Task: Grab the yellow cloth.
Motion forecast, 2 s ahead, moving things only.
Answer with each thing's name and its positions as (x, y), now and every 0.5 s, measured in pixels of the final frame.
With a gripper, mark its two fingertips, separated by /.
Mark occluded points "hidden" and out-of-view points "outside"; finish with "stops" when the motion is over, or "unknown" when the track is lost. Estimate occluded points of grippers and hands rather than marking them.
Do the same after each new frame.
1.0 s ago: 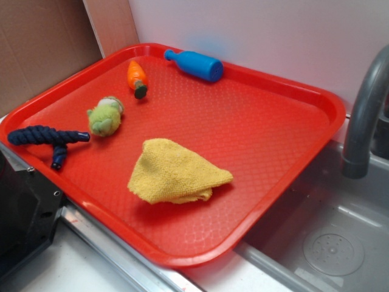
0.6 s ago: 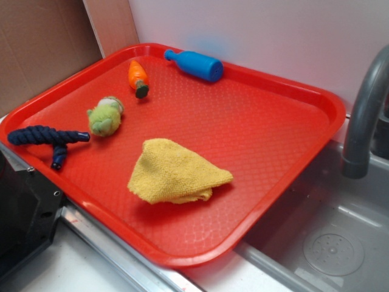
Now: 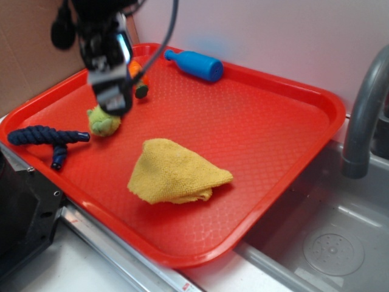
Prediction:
yellow cloth: (174, 173) (174, 173) (174, 173) (180, 169) (157, 139)
robot's right gripper: (130, 63)/(131, 97) (150, 125)/(131, 164) (158, 137)/(141, 176) (192, 170)/(181, 199) (148, 143)/(145, 156)

